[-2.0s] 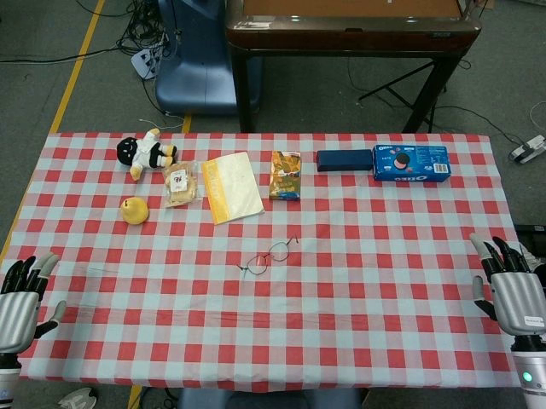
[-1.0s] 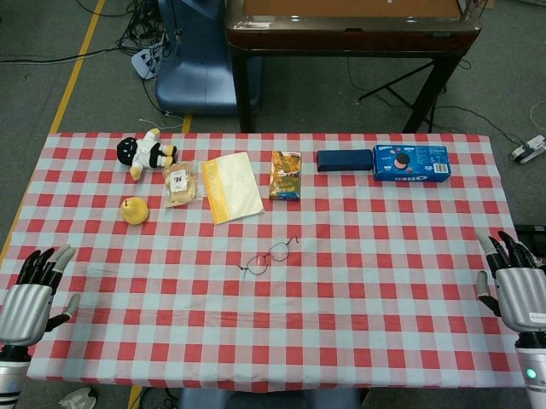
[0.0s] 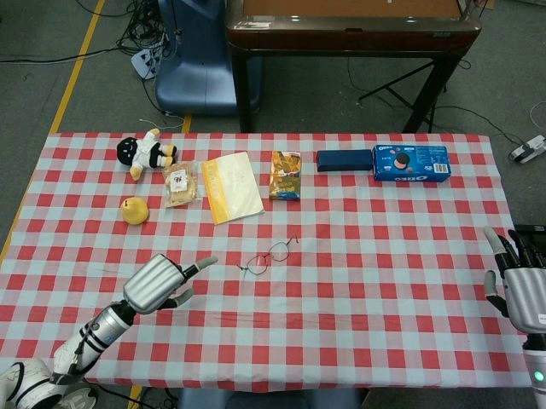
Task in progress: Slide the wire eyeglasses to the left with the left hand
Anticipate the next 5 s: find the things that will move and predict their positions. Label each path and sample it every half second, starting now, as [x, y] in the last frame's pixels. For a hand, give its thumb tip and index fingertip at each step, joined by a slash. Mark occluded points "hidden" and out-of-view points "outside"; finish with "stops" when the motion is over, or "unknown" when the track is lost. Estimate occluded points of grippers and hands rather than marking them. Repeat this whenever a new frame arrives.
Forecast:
wire eyeglasses: [268, 257] [268, 257] [268, 257] [268, 257] [242, 267] [199, 259] stops
left robot hand: [192, 291]/[216, 259] [220, 292]/[247, 258] [243, 305]/[272, 273] [230, 288]/[254, 255] [195, 280]/[215, 246] [160, 261]/[175, 225] [172, 272]/[193, 230] [193, 294]/[219, 254] [211, 307]/[236, 269] [204, 294]/[224, 258] [193, 288]/[211, 252]
right robot hand: [491, 272]/[486, 228] [494, 273]/[491, 229] [499, 275]/[496, 231] [503, 277]/[501, 232] [501, 276]/[498, 231] stops

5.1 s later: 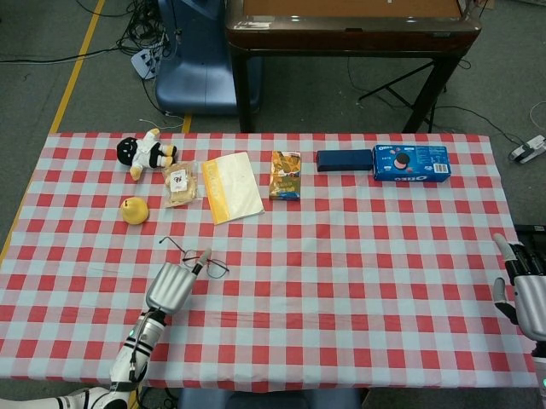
left robot hand: [190, 287]/[209, 251] [184, 286]/[201, 250] [176, 289]/[192, 247] [143, 295]/[156, 253] [136, 276]/[141, 233] [161, 281]/[169, 240] [182, 287]/[191, 246] [192, 296]/[204, 256] [191, 297]/[202, 257] [193, 299]/[203, 259] [185, 294]/[194, 254]
right robot hand: [499, 279]/[496, 234] [499, 278]/[495, 234] [498, 278]/[495, 233] [497, 277]/[494, 233] [501, 279]/[499, 235] [506, 281]/[504, 236] [509, 282]/[509, 238] [511, 283]/[510, 239] stops

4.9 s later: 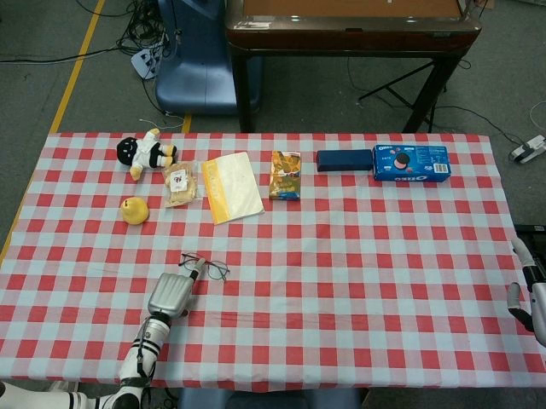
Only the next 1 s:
left robot hand: [193, 299]/[204, 260] [153, 273]/[154, 229] [91, 279]/[81, 235]
right robot hand: [514, 284]/[514, 239] [508, 282]/[508, 237] [481, 281]/[473, 239]

